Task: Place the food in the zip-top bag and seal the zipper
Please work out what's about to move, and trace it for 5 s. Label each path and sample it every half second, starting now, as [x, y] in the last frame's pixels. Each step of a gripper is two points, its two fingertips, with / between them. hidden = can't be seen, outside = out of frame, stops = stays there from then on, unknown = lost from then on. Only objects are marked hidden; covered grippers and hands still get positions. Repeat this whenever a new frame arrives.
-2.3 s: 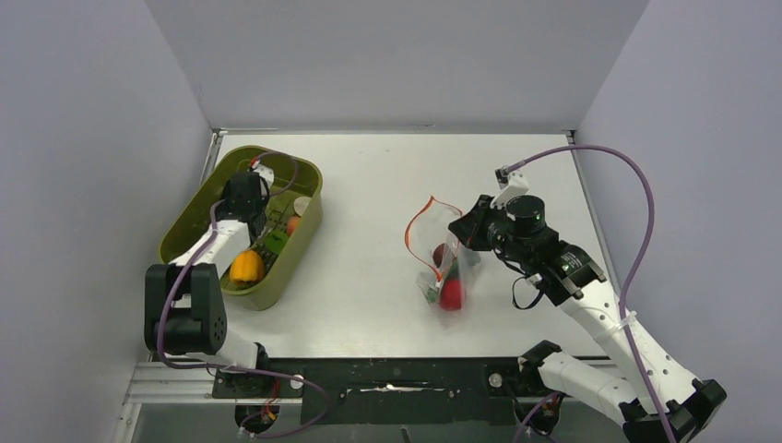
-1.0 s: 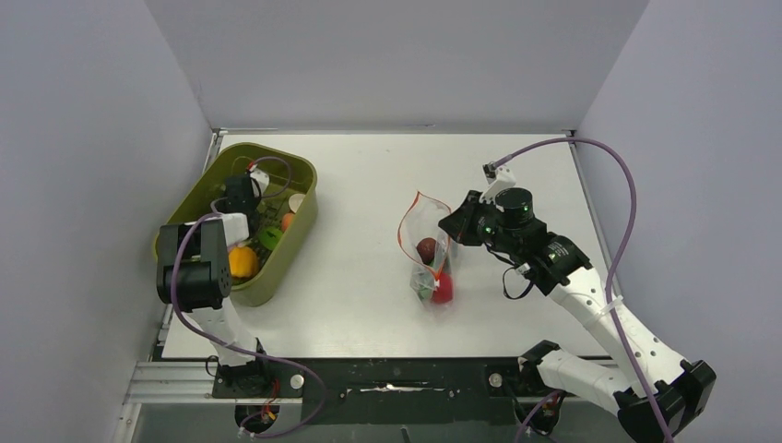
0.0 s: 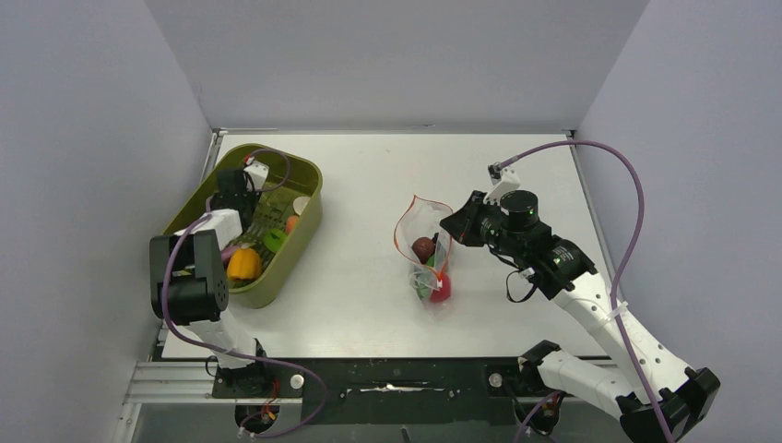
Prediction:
long green chili pepper: hidden hidden hidden hidden hidden [247, 215] [259, 200] [279, 186] [308, 174] [364, 193] [407, 216]
yellow bell pepper: [244, 263] [243, 262] [245, 262] [247, 263] [252, 263] [259, 263] [265, 262] [261, 263] [259, 263] hidden hidden
robot's left gripper: [227, 208]/[238, 212] [227, 210]/[238, 214] [236, 209]/[246, 212] [239, 212]/[244, 214] [239, 203]/[243, 203] [247, 195]/[251, 195] [245, 167]/[249, 167] [272, 157]/[276, 158] [298, 145]/[301, 146] [355, 159]/[358, 161] [409, 188]/[411, 191]
robot's right gripper: [443, 222]/[445, 222] [442, 224]/[444, 224] [443, 223]/[445, 223] [444, 224]/[446, 224] [444, 225]/[446, 225] [440, 226]/[442, 226] [435, 227]/[437, 227] [428, 222]/[430, 222] [424, 219]/[426, 220] stops

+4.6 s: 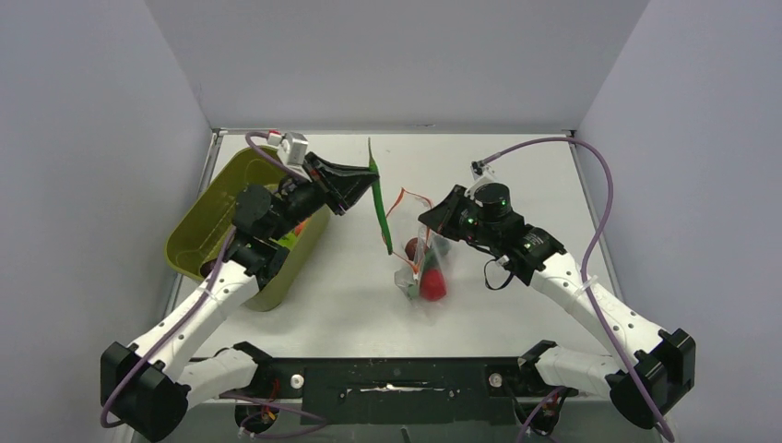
clear zip-top bag with red zipper: [418, 248] [418, 249] [419, 250] [419, 250] [419, 250] [419, 248] [418, 250] [423, 252] [428, 254] [434, 257] [439, 259]
long green chili pepper: [379, 199] [408, 215] [410, 210] [407, 203] [409, 211] [412, 236] [407, 254] [414, 258] [423, 262] [431, 266] [439, 269]
bright red fruit: [433, 285] [430, 285] [428, 284] [429, 284] [427, 284] [429, 284] [425, 285] [432, 287] [440, 289] [448, 291] [456, 293]
dark maroon round fruit: [415, 248] [415, 248] [415, 248] [415, 248] [414, 248] [414, 248] [411, 248] [417, 251] [424, 253] [430, 256] [437, 259]
robot's left gripper: [374, 170]/[377, 172] [411, 188]/[413, 191] [408, 179]/[410, 182] [404, 172]/[407, 174] [407, 184]/[410, 186] [412, 214]/[414, 216] [406, 228]/[410, 229] [389, 212]/[407, 218] [378, 219]/[398, 226] [395, 224]/[396, 224] [408, 206]/[409, 206]
robot's right gripper: [421, 218]/[422, 218] [420, 217]/[422, 218] [421, 217]/[423, 217] [423, 218]/[425, 219] [424, 218]/[426, 219] [424, 218]/[426, 219] [423, 217]/[425, 217] [423, 216]/[425, 216] [425, 216]/[427, 216] [436, 225]/[440, 226] [449, 220]/[450, 220]

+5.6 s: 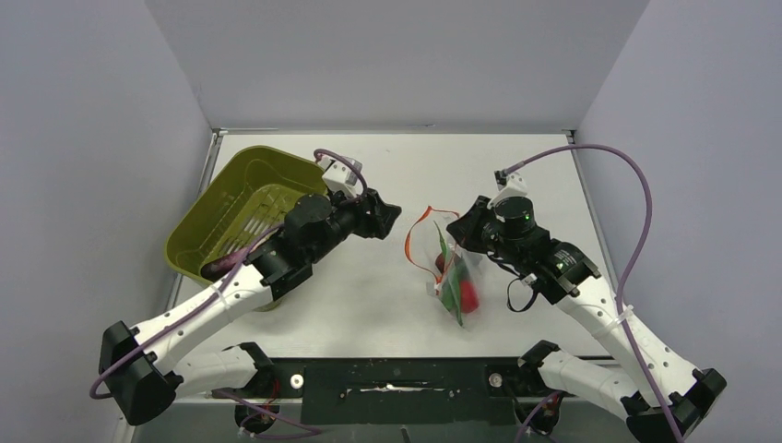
light green leaf-shaped vegetable: hidden hidden [283, 241] [284, 241] [285, 241] [285, 240] [286, 238] [290, 230] stops
yellow bell pepper: hidden hidden [259, 263] [259, 263] [260, 263] [262, 262] [263, 261] [270, 255] [276, 250] stops
purple eggplant: [227, 261] [228, 261] [230, 261] [232, 261] [233, 261] hidden hidden hidden [248, 252] stops
orange peach: hidden hidden [303, 225] [304, 225] [305, 225] [305, 224] [303, 223] [304, 214] [306, 207] stops
white mushroom: hidden hidden [310, 206] [311, 206] [312, 206] hidden hidden hidden hidden [307, 187] [307, 187]
robot's left gripper: [376, 199]/[399, 207] [290, 174]/[319, 174] [243, 201]/[268, 195] [254, 221]/[277, 214] [292, 210]/[314, 208] [311, 205]/[332, 207] [318, 210]/[324, 210] [319, 190]/[323, 189] [308, 182]/[323, 177] [265, 184]/[283, 176] [271, 222]/[292, 214]

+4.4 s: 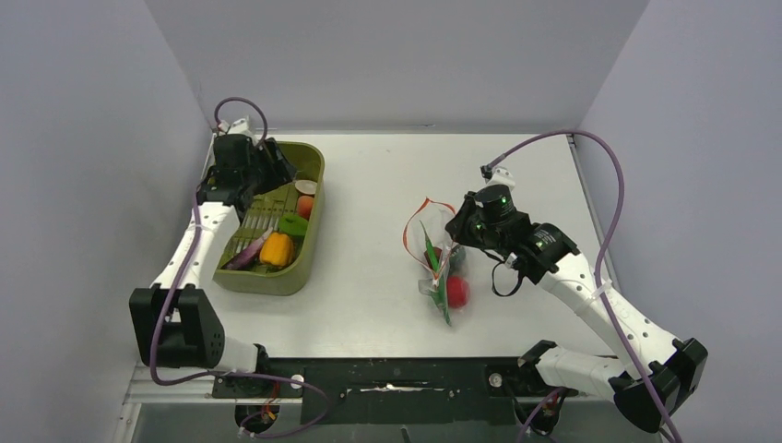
clear zip-top bag with red zipper: [440, 257] [440, 257] [440, 257] [440, 257] [441, 257] [440, 257] [435, 256] [429, 252] [421, 250] [416, 250] [413, 251]
long green chili pepper: [436, 272] [436, 272] [436, 272] [437, 272] [438, 272] [437, 272] [432, 270] [425, 266] [418, 265] stops
light green leaf-shaped vegetable: [293, 225] [293, 225] [294, 223] [293, 218] [289, 212] [282, 203] [287, 191] [317, 176] [363, 200] [388, 231] [397, 236]
white mushroom: [307, 187] [307, 187] [306, 185] [305, 182] [303, 181] [297, 184] [291, 186] hidden [290, 186] stops
bright red fruit: [456, 292] [456, 292] [456, 292] [456, 292] [456, 292] [455, 292] [451, 290] [444, 286] [438, 283] [434, 282] [430, 280]
dark maroon round fruit: [434, 257] [434, 257] [434, 257] [434, 257] [436, 257] [435, 257] [431, 256] [425, 252] [417, 250] [413, 250] hidden
robot's left gripper: [275, 178]/[294, 170] [270, 216]/[290, 208] [279, 231]/[300, 224] [286, 224]/[299, 220] [277, 220]/[290, 216] [265, 212]/[278, 208] [267, 197]/[281, 194] [300, 183]/[313, 184] [344, 200]/[354, 205] [372, 230]/[382, 236] [384, 234]/[394, 241]
robot's right gripper: [448, 227]/[450, 227] [448, 226]/[450, 227] [448, 226]/[450, 226] [447, 225]/[449, 226] [448, 225]/[451, 226] [446, 226]/[448, 226] [439, 225]/[441, 225] [430, 221]/[432, 221] [417, 219]/[419, 219] [412, 219]/[414, 219] [408, 222]/[410, 222]

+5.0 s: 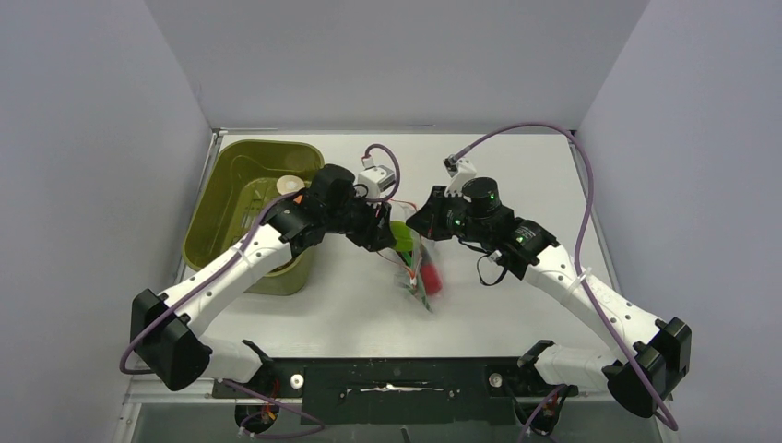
clear zip-top bag with red zipper: [413, 251] [412, 252] [405, 241] [408, 236] [412, 231] [415, 234] [418, 242] [420, 248] [419, 252] stops
long green chili pepper: [414, 263] [414, 266] [406, 257] [407, 249] [408, 241] [412, 245] [415, 252] [415, 259] [411, 263] [406, 268] [406, 268]
light green leaf-shaped vegetable: [397, 236] [420, 273] [409, 266] [412, 263] [414, 261] [418, 265] [420, 275] [419, 283] [412, 286] [405, 288] [404, 288]
bright red fruit: [430, 280] [430, 279] [418, 272] [421, 266] [424, 261] [429, 263] [427, 268] [425, 273] [420, 276] stops
dark maroon round fruit: hidden [403, 248] [400, 238] [404, 231] [409, 225] [413, 227] [413, 234] [413, 238] [412, 240] [412, 242] hidden
robot's left gripper: [384, 234]/[394, 241] [376, 223]/[396, 237] [383, 220]/[398, 232] [389, 245]/[403, 263] [394, 248]/[406, 261] [404, 251]/[405, 253] [405, 262]/[406, 264] [408, 266]/[409, 269] [403, 252]/[403, 255] [401, 258]/[401, 261] [398, 261]/[398, 265]
robot's right gripper: [408, 222]/[409, 222] [407, 222]/[409, 222] [410, 208]/[412, 208] [417, 202]/[419, 203] [423, 197]/[424, 199] [424, 200]/[426, 201] [433, 203]/[448, 204] [431, 244]/[440, 224] [413, 264]/[415, 243] [405, 265]/[404, 238] [400, 260]/[399, 252]

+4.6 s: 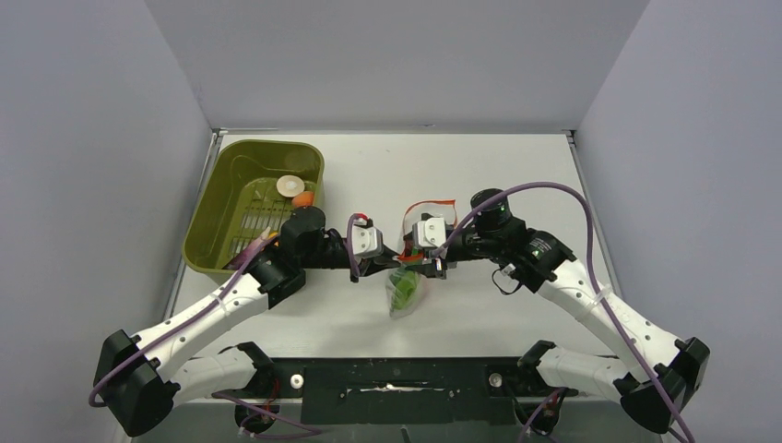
robot's left gripper: [401, 259]/[401, 262] [396, 259]/[396, 264] [387, 259]/[391, 276] [394, 254]/[398, 269] [397, 262]/[397, 263] [396, 262]/[397, 263] [396, 262]/[397, 264] [393, 266]/[393, 267] [390, 266]/[390, 270] [401, 260]/[403, 273] [404, 261]/[404, 263]
robot's right gripper: [405, 266]/[403, 239] [399, 257]/[399, 254] [406, 256]/[406, 253] [406, 257]/[406, 254] [404, 262]/[405, 249] [397, 262]/[397, 248] [396, 264]/[396, 254] [398, 264]/[398, 258] [411, 261]/[411, 255] [407, 262]/[407, 256] [404, 261]/[404, 256]

